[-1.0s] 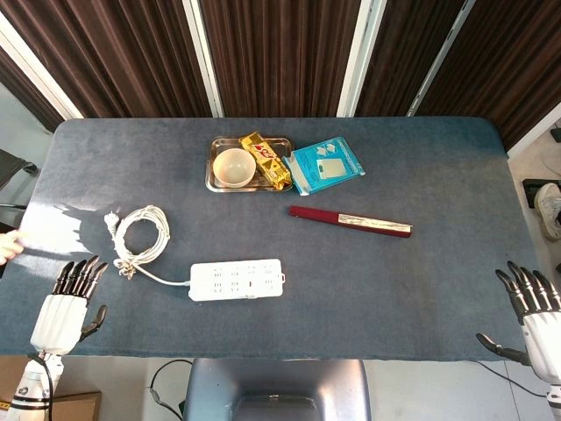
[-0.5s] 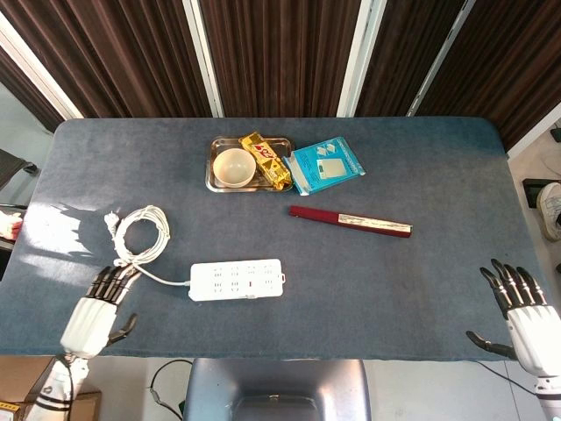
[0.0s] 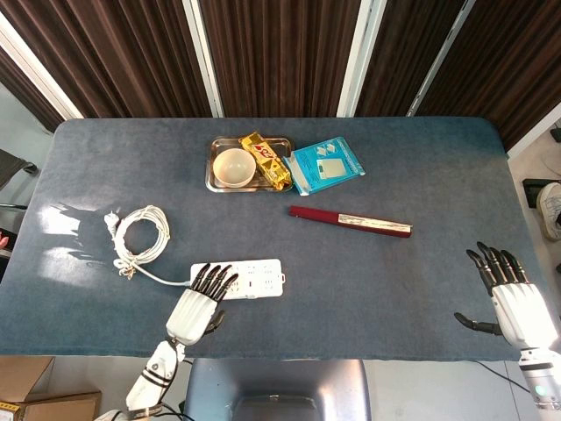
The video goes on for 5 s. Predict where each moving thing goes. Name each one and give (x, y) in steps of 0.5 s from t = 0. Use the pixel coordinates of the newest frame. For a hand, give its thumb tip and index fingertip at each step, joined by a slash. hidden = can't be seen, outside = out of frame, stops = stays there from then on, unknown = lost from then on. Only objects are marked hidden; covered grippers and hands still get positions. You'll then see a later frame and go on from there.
white charger plug: (251, 288) (251, 288) (251, 288) (251, 288) (252, 288) (254, 289) (256, 292) (256, 293) (255, 292) (241, 287) (173, 282)
left robot hand: (224, 311)/(238, 275) (248, 303)/(261, 268) (253, 300)/(265, 262) (256, 298)/(266, 263) (257, 298)/(266, 272) (258, 299)/(266, 277) (259, 300)/(269, 279) (258, 302)/(268, 282) (257, 301)/(266, 281) (245, 298)/(251, 276) (178, 296)/(182, 269)
right robot hand: (455, 314)/(467, 251) (456, 312)/(469, 250) (458, 313)/(471, 251) (450, 315)/(458, 252) (401, 312)/(392, 258) (347, 309)/(326, 273) (307, 309)/(282, 284) (291, 309)/(265, 285) (290, 310)/(265, 286) (299, 306)/(274, 281) (344, 284)/(321, 251)

